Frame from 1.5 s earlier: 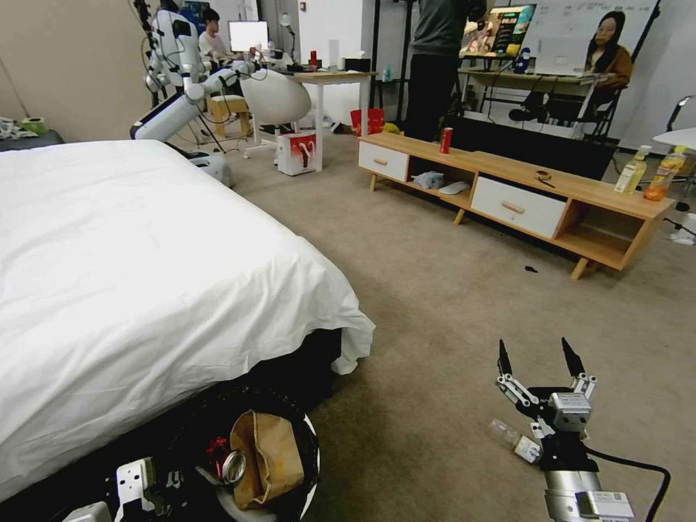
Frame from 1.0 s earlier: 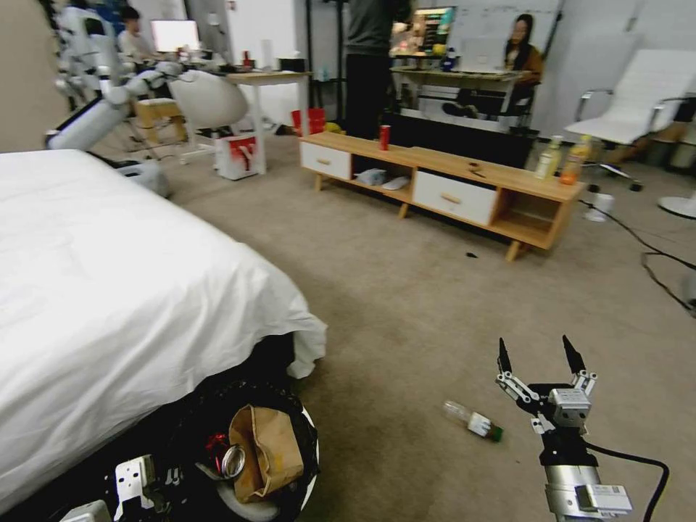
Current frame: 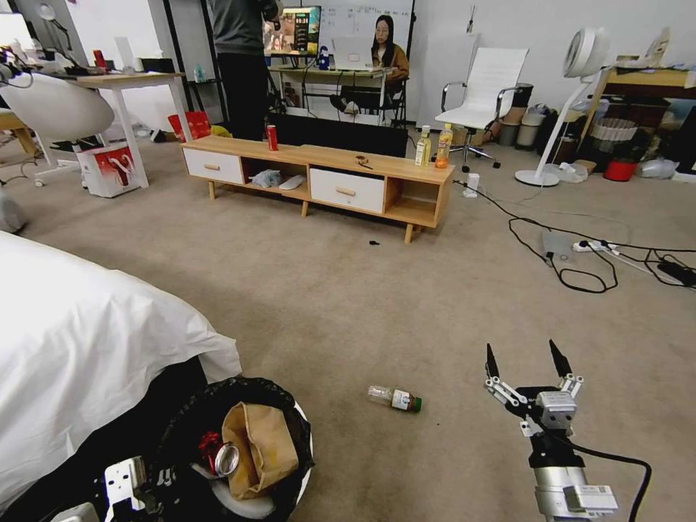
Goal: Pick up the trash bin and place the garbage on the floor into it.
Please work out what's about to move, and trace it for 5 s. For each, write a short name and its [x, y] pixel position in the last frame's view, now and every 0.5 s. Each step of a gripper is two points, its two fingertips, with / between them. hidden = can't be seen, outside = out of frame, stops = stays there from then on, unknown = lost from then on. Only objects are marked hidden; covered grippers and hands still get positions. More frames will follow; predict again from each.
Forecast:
clear plastic bottle with green cap: [395, 399] [401, 435] [407, 471] [409, 486] stops
robot's left gripper: [173, 459]/[174, 458] [169, 459]/[170, 459] [169, 459]/[170, 459] [170, 460]/[171, 459] [170, 462]/[171, 462] [170, 465]/[171, 465] [177, 464]/[178, 463] [181, 463]/[182, 463] stops
robot's right gripper: [550, 347]/[488, 350] [544, 349]/[483, 352] [541, 348]/[481, 352] [539, 346]/[480, 352] [550, 339]/[490, 350] [530, 349]/[480, 361] [488, 410]/[454, 438] [466, 442]/[442, 480] [455, 447]/[430, 482] [436, 461]/[411, 496] [423, 461]/[400, 495]

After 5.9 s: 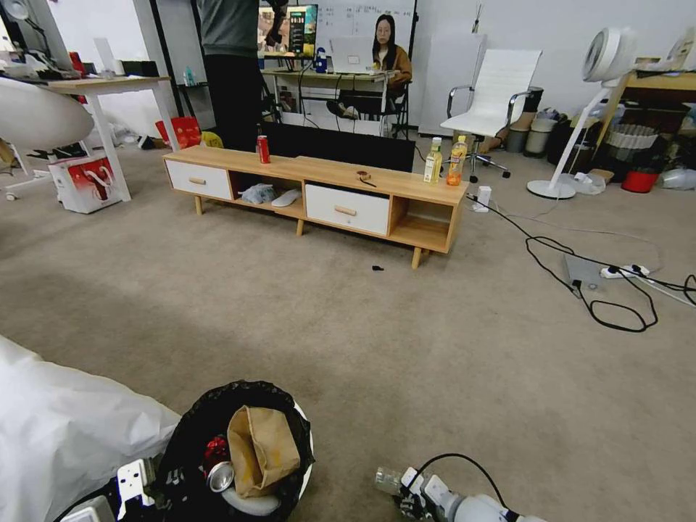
trash bin with black liner: [238, 457] [239, 458] [244, 455] [246, 451] [246, 446] stops
clear plastic bottle with green cap: [409, 486] [412, 488] [419, 435] [374, 391] [316, 352] [261, 351] [231, 400] [236, 423] [251, 431] [246, 450] [233, 468]
robot's left gripper: [181, 461]/[182, 461] [183, 462]/[184, 462] [192, 460]/[193, 460] [187, 455]/[188, 454] [190, 444]/[191, 443] stops
robot's right gripper: [412, 475]/[397, 498] [410, 487]/[403, 497] [421, 423]/[413, 431] [392, 350]/[382, 358] [321, 307]/[309, 317] [250, 351]/[237, 365] [224, 410]/[211, 426] [237, 423]/[224, 437] [256, 431]/[242, 448] [275, 415]/[239, 460] [280, 391]/[241, 434]

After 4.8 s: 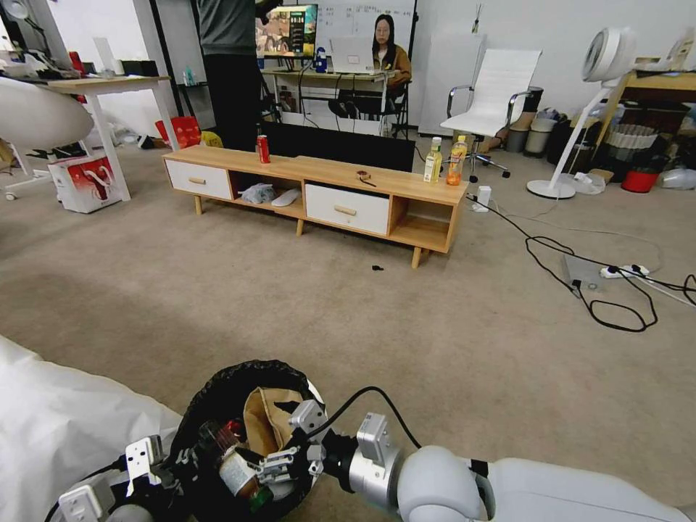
clear plastic bottle with green cap: [235, 467] [231, 471] [227, 475] [224, 476] [224, 478] [228, 482] [230, 483] [230, 482] [227, 481] stops
robot's left gripper: [196, 441]/[197, 440] [192, 445]/[194, 445] [186, 449]/[187, 449] [180, 450]/[181, 449] [178, 453]/[179, 452] [186, 454]/[187, 453] [187, 454]/[188, 453] [186, 454]/[187, 454] stops
robot's right gripper: [278, 406]/[241, 450] [293, 348]/[253, 386] [431, 209]/[385, 219] [620, 176]/[551, 178] [592, 277]/[521, 284] [566, 333]/[498, 337] [565, 341]/[498, 344] stops

